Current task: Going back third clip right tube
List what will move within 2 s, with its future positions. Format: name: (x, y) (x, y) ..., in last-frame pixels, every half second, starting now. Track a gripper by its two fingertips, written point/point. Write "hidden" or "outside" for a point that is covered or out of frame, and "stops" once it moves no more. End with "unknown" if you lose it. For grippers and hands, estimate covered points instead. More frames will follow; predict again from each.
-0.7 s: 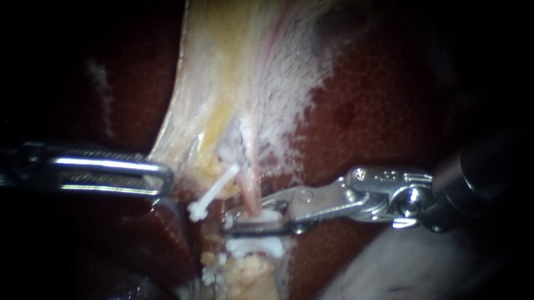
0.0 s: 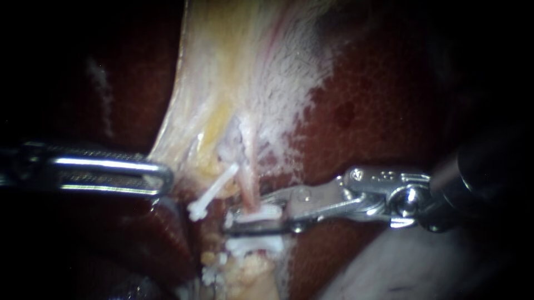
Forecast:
white surgical clip: (254, 217) (252, 210) (252, 208) (255, 201) (260, 202)
yellowish gallbladder tissue: (229, 92) (229, 91) (229, 88) (232, 84) (242, 87)
left gripper: (172, 181)/(166, 171) (171, 178)/(165, 168) (170, 173)/(164, 163) (176, 160)/(173, 166) (204, 168)/(200, 175)
right gripper: (229, 217)/(224, 231) (234, 202)/(238, 250) (321, 150)/(323, 209) (323, 149)/(325, 211) (323, 152)/(325, 214)

